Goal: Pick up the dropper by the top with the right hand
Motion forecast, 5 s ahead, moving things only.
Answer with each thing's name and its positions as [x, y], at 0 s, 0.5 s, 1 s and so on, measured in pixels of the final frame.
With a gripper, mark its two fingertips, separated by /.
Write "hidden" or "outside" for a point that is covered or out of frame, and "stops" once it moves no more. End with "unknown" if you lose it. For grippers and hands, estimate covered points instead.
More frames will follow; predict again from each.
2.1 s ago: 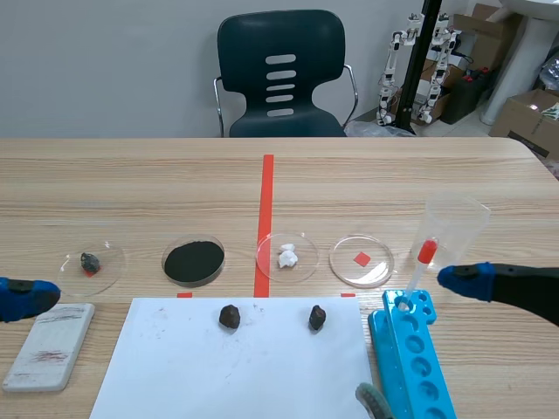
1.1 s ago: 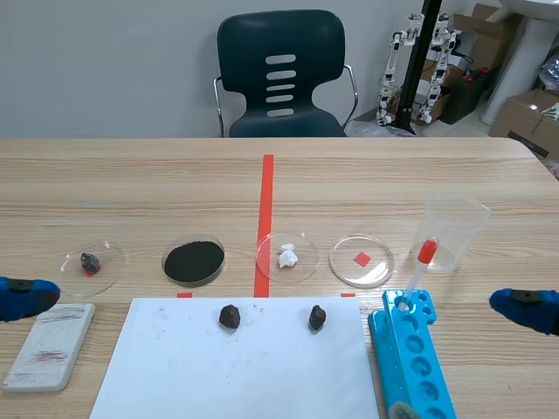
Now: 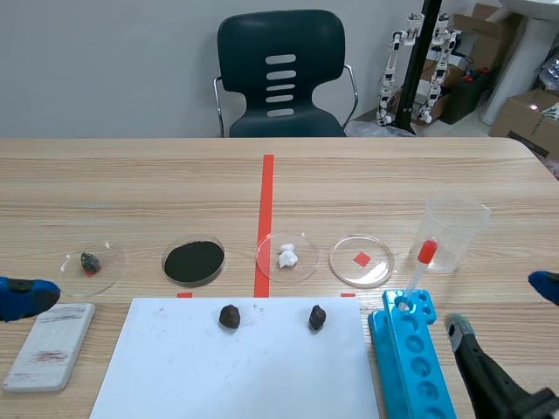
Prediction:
robot's right gripper: [463, 320]/[542, 281] [420, 259]/[491, 225] [396, 264]/[453, 234] [403, 277]/[450, 252] [404, 272]/[451, 246] [404, 271]/[451, 246] [411, 266]/[446, 247] [416, 262]/[443, 248] [426, 257]/[433, 253] stops

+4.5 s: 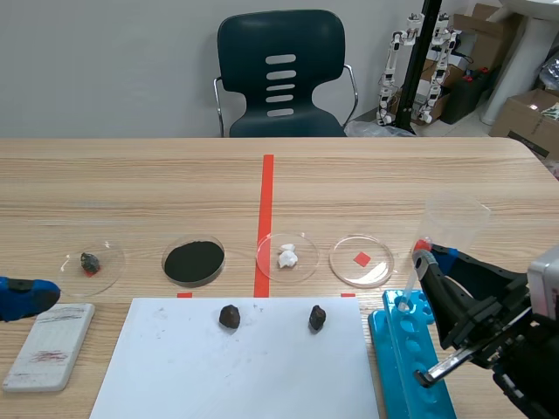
clear dropper with red bulb: [413, 275] [416, 276] [418, 277] [418, 277] [418, 277] [418, 277] [418, 275] [418, 276] [434, 270] [454, 262] [475, 272]
robot's right gripper: [427, 257]/[431, 255] [425, 257]/[430, 255] [414, 266]/[438, 253] [402, 273]/[449, 247] [400, 270]/[453, 241] [406, 260]/[447, 239] [420, 253]/[434, 245] [425, 251]/[429, 248] [406, 239]/[410, 237] [440, 215]/[446, 212] [482, 232]/[488, 227]

